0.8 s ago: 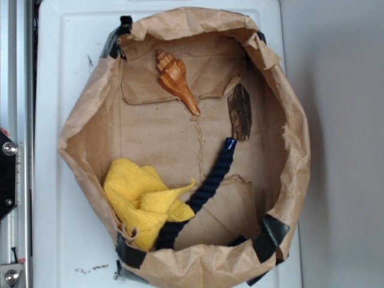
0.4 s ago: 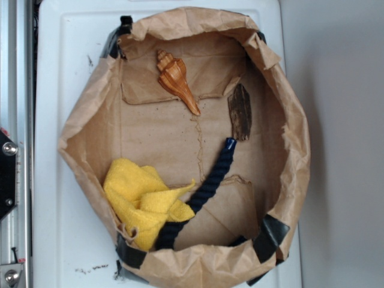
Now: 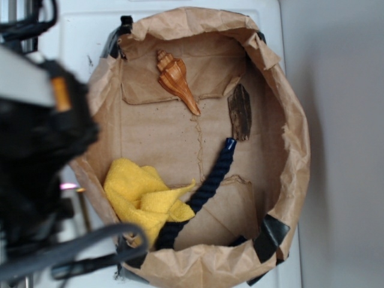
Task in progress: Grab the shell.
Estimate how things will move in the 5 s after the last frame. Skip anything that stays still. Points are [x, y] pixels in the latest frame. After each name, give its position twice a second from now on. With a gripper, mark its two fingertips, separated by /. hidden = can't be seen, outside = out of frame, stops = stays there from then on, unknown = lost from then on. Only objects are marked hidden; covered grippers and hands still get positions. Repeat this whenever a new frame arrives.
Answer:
black robot gripper: [15, 165]/[33, 111] [116, 130]/[147, 83] [125, 123]/[160, 79] [152, 100]/[188, 60] [161, 82]/[197, 48] [166, 89]/[201, 56] [171, 95]/[206, 63] [174, 100]/[208, 70] [169, 100]/[203, 71] [163, 101]/[199, 71] [161, 100]/[197, 72]

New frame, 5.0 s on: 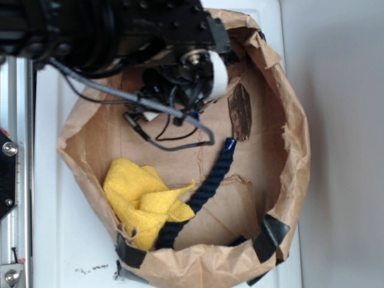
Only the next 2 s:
black robot gripper: [161, 100]/[197, 72] [160, 97]/[193, 73] [164, 93]/[186, 75] [165, 87]/[182, 71] [164, 77]/[179, 59]

